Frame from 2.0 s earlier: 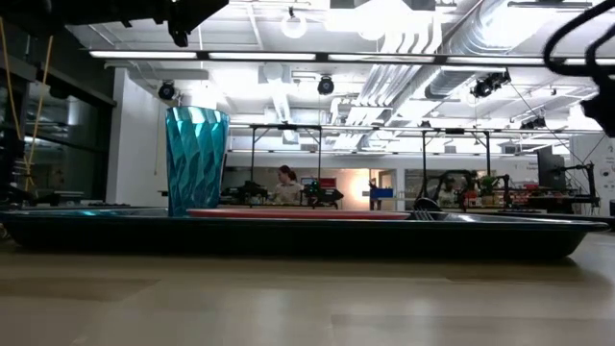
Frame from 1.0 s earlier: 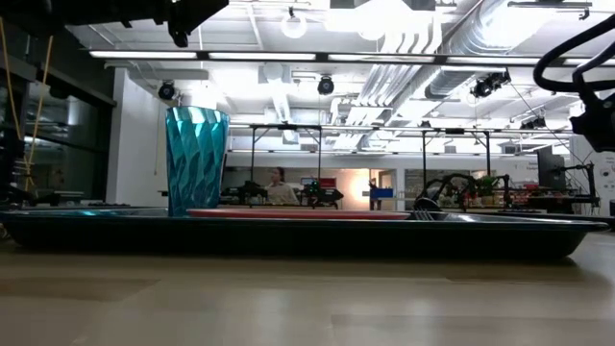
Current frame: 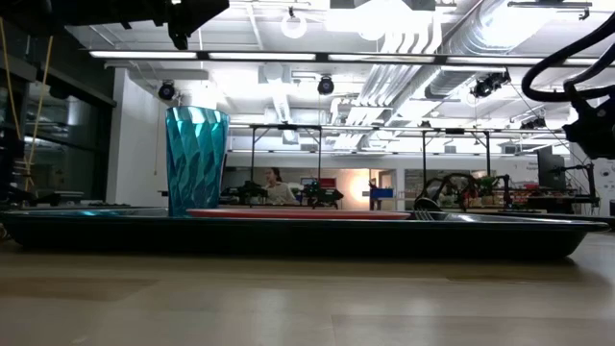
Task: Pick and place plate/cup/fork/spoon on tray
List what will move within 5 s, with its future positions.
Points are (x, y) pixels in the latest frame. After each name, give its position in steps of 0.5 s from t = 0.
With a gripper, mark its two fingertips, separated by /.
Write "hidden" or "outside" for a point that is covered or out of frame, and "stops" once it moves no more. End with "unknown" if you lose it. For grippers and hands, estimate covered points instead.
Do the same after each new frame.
metal knife: hidden (613, 190) (419, 122) (419, 168) (420, 213) (417, 213) (417, 214) hidden hidden hidden hidden
robot's left gripper: (229, 1)/outside (229, 1)/outside outside outside outside outside outside outside outside outside outside
robot's right gripper: outside outside (428, 126)/(428, 127) (423, 199)/(423, 199) (426, 216)/(428, 217) (422, 213)/(426, 215) (423, 213)/(426, 215) (425, 214)/(428, 216) (425, 211)/(429, 213) (441, 116)/(443, 117) (462, 105)/(462, 105)

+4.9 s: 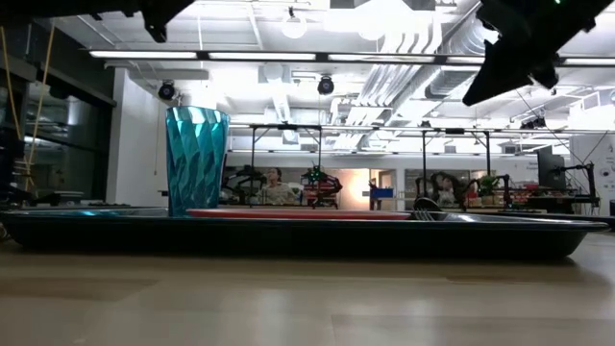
robot's left gripper: outside outside (187, 26)/(181, 7) (176, 49)/(175, 48) (149, 55)/(149, 55) (148, 74)/(148, 74) stops
robot's right gripper: (466, 100)/(466, 101) (413, 73)/(413, 73) (425, 55)/(425, 55) (446, 53)/(446, 53) (449, 63)/(449, 63) (450, 66)/(450, 66) (467, 72)/(467, 72) (478, 64)/(478, 64) (479, 85)/(479, 85) (480, 91)/(480, 91) (480, 91)/(480, 91)

